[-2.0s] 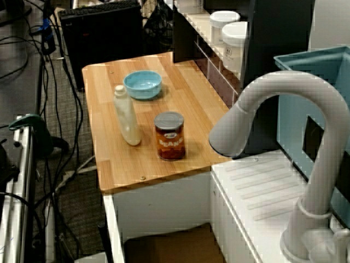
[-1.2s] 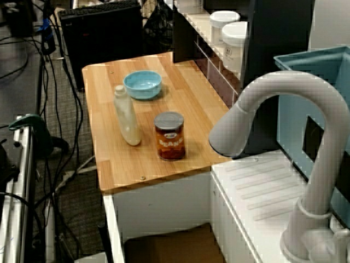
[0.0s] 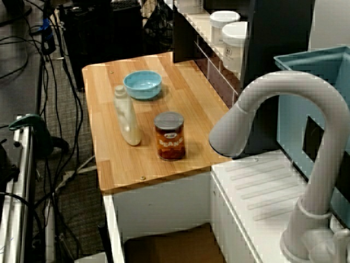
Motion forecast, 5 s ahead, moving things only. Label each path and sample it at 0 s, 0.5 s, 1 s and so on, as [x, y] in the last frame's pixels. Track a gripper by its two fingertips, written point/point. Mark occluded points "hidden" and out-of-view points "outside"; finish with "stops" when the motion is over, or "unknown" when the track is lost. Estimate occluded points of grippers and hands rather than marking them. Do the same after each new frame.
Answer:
cream plastic milk jug: [127, 116] [127, 116] [127, 116] [127, 116] [127, 116] [127, 116] [127, 116] [127, 116] [124, 115] [118, 111] [115, 93]
black robot gripper: [87, 54]/[117, 42] [81, 60]/[116, 49] [78, 62]/[113, 51] [84, 64]/[118, 53] [102, 72]/[133, 61] [102, 84]/[132, 71] [105, 99]/[133, 86] [108, 110]/[135, 97] [109, 113]/[134, 100] [106, 107]/[127, 98] [104, 88]/[125, 79]

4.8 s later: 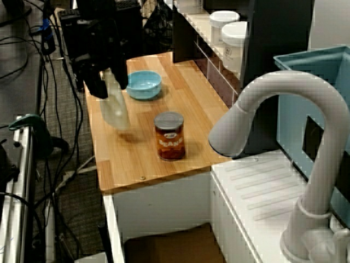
cream plastic milk jug: [113, 101] [119, 82] [134, 64] [140, 55] [133, 48] [133, 35] [135, 22] [138, 14] [132, 15] [132, 18] [131, 21]
black robot gripper: [102, 97]/[124, 88] [108, 76]/[128, 67] [123, 60]/[138, 50] [130, 53]/[143, 42] [124, 47]/[137, 37] [124, 36]/[139, 24] [129, 24]/[142, 12] [133, 17]/[143, 5] [129, 20]/[138, 8] [130, 24]/[136, 11] [130, 29]/[135, 15]

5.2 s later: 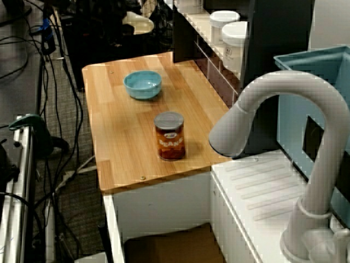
cream plastic milk jug: [131, 22] [131, 28] [131, 33] [130, 37] [131, 43] [132, 42] [131, 36] [133, 28] [135, 24] [140, 26] [141, 28]
black robot gripper: [130, 31]/[135, 16] [131, 34]/[134, 20] [132, 37]/[133, 24] [132, 41]/[133, 27] [135, 46]/[135, 33] [135, 46]/[135, 33] [133, 41]/[135, 26] [132, 36]/[137, 23] [130, 29]/[139, 17] [133, 26]/[142, 15] [135, 25]/[142, 15]

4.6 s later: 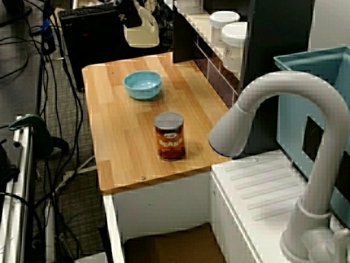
cream plastic milk jug: [141, 26] [141, 29] [141, 37] [140, 53] [138, 73] [143, 81] [146, 88] [146, 96] [145, 100] stops
black robot gripper: [134, 26]/[142, 15] [135, 25]/[142, 15] [135, 32]/[141, 22] [134, 49]/[140, 38] [131, 71]/[138, 59] [135, 81]/[142, 69] [138, 89]/[145, 77] [140, 97]/[147, 84] [139, 101]/[147, 88] [136, 101]/[147, 84] [131, 93]/[144, 74]

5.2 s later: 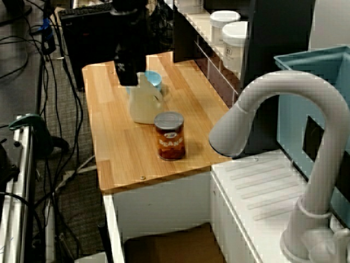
light blue bowl: [143, 85] [143, 85] [143, 85] [143, 85] [143, 85] [143, 85] [143, 85] [140, 85] [139, 74] [139, 58] [138, 44]
black robot gripper: [129, 85]/[142, 67] [135, 74]/[146, 57] [140, 64]/[150, 47] [142, 64]/[151, 47] [142, 72]/[150, 54] [141, 79]/[148, 61] [140, 80]/[144, 69] [139, 81]/[141, 73] [138, 70]/[141, 64] [138, 55]/[141, 49] [137, 41]/[140, 35]

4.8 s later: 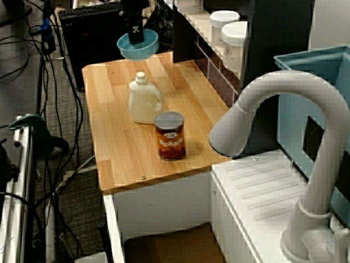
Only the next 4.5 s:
light blue bowl: [138, 45] [139, 42] [141, 39] [138, 43] [131, 52] [107, 72] [89, 96] [102, 108] [116, 121] [127, 131]
black robot gripper: [137, 43]/[139, 37] [139, 40]/[141, 33] [140, 36]/[143, 30] [138, 40]/[141, 34] [132, 49]/[135, 42] [111, 68]/[114, 61] [94, 90]/[98, 82] [106, 102]/[109, 94] [118, 114]/[121, 106] [128, 124]/[130, 116]

